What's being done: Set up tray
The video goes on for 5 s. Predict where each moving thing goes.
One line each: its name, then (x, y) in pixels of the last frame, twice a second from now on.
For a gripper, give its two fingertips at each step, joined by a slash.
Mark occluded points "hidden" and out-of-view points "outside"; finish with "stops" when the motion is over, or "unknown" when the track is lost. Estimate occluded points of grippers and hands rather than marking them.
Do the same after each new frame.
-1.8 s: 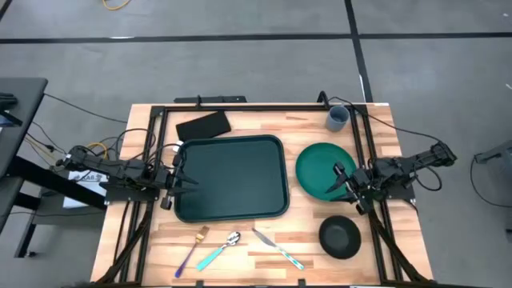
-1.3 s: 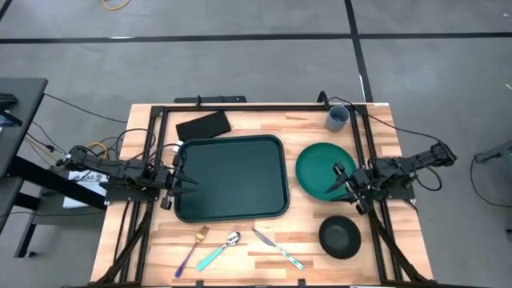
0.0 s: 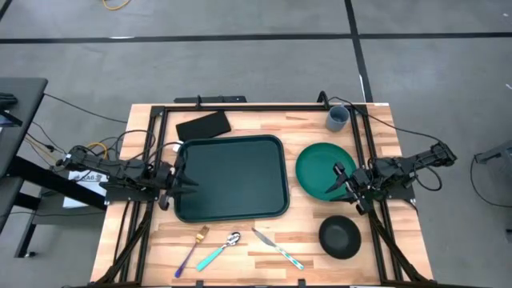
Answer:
robot's left gripper: (198, 185)/(196, 190) (199, 175)/(198, 177) (196, 157)/(196, 158) (194, 152)/(193, 151) (194, 151)/(193, 151) (196, 155)/(195, 155) (197, 158)/(197, 159) stops
robot's right gripper: (330, 200)/(326, 194) (325, 192)/(323, 185) (337, 159)/(333, 156) (333, 145)/(331, 144) (322, 113)/(328, 111) (323, 111)/(330, 109) (325, 115)/(331, 113) (325, 117)/(331, 115) (326, 116)/(332, 114) (329, 123)/(335, 122) (329, 123)/(332, 122)

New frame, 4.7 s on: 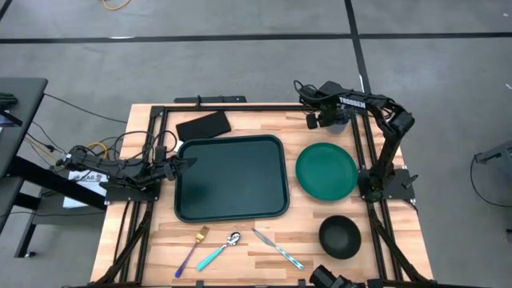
blue-grey mug: (338, 121) (339, 121) (325, 120) (288, 127) (270, 148) (269, 144) stops
robot's right gripper: (329, 125)/(335, 123) (330, 123)/(330, 123) (318, 117)/(319, 117) (276, 128)/(276, 128) (260, 154)/(260, 154) (261, 146)/(261, 146) (258, 146)/(258, 146) (261, 146)/(261, 146) (260, 146)/(262, 145) (255, 140)/(258, 137) (275, 158)/(278, 154)

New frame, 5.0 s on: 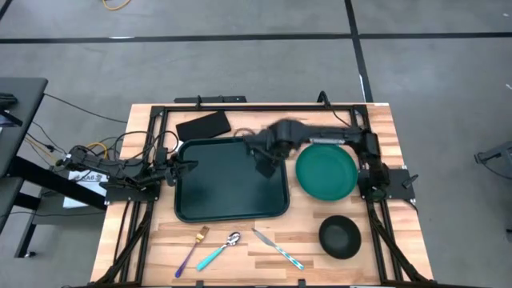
green plate: (326, 171) (326, 171) (326, 171) (326, 171) (326, 171) (326, 171) (311, 174) (299, 179) (290, 187) (266, 196) (252, 192)
robot's right gripper: (275, 158)/(278, 154) (301, 174)/(305, 170) (304, 186)/(309, 184) (298, 191)/(303, 188) (300, 191)/(304, 188) (303, 189)/(303, 189) (293, 186)/(293, 186) (281, 194)/(281, 194) (278, 210)/(278, 209) (273, 226)/(273, 226) (262, 219)/(262, 219)

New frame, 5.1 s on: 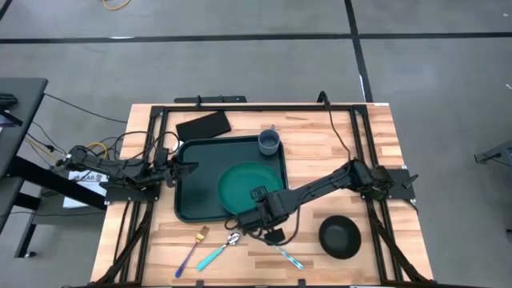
robot's left gripper: (198, 163)/(198, 165) (198, 163)/(198, 165) (198, 163)/(198, 165) (198, 163)/(198, 165) (198, 163)/(198, 165) (199, 164)/(198, 166) (199, 169)/(198, 171) (199, 171)/(198, 173) (199, 173)/(198, 175) stops
robot's right gripper: (261, 216)/(261, 216) (258, 211)/(258, 210) (260, 220)/(259, 218) (260, 219)/(259, 216) (267, 220)/(266, 215) (293, 205)/(297, 201) (311, 219)/(316, 217) (318, 233)/(323, 233) stops

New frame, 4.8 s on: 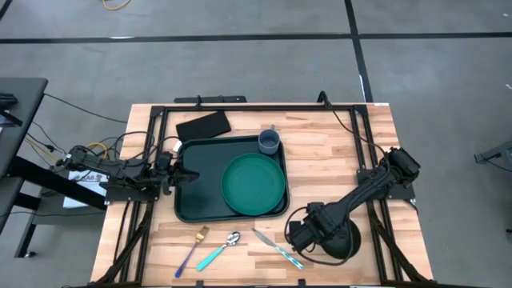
black bowl: (340, 237) (341, 237) (339, 235) (326, 221) (300, 188) (278, 178) (265, 177) (262, 174) (258, 174) stops
robot's right gripper: (314, 237)/(319, 237) (317, 238)/(322, 238) (319, 238)/(320, 238) (306, 224)/(306, 224) (282, 195)/(282, 195) (264, 190)/(264, 190) (251, 195)/(251, 195) (250, 191)/(250, 191) (252, 192)/(252, 192) (264, 189)/(264, 189) (259, 193)/(259, 193)

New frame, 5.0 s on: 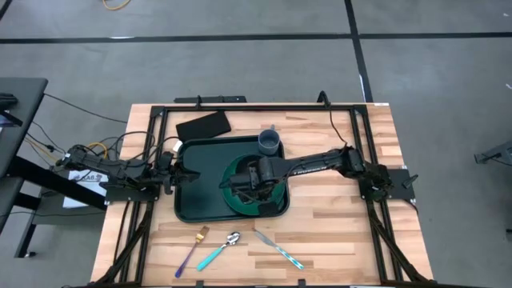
robot's left gripper: (200, 174)/(199, 176) (200, 173)/(199, 176) (200, 174)/(199, 176) (200, 174)/(199, 176) (200, 173)/(199, 176) (200, 174)/(199, 176) (200, 177)/(199, 179) (200, 176)/(199, 178) (200, 166)/(199, 167) (199, 162)/(198, 162) (197, 158)/(197, 157)
robot's right gripper: (259, 193)/(259, 193) (260, 195)/(260, 195) (261, 200)/(260, 196) (259, 201)/(258, 192) (253, 183)/(258, 174) (279, 163)/(287, 157) (282, 161)/(289, 155) (314, 141)/(318, 132) (349, 128)/(351, 118) (347, 142)/(345, 134) (345, 153)/(341, 144)

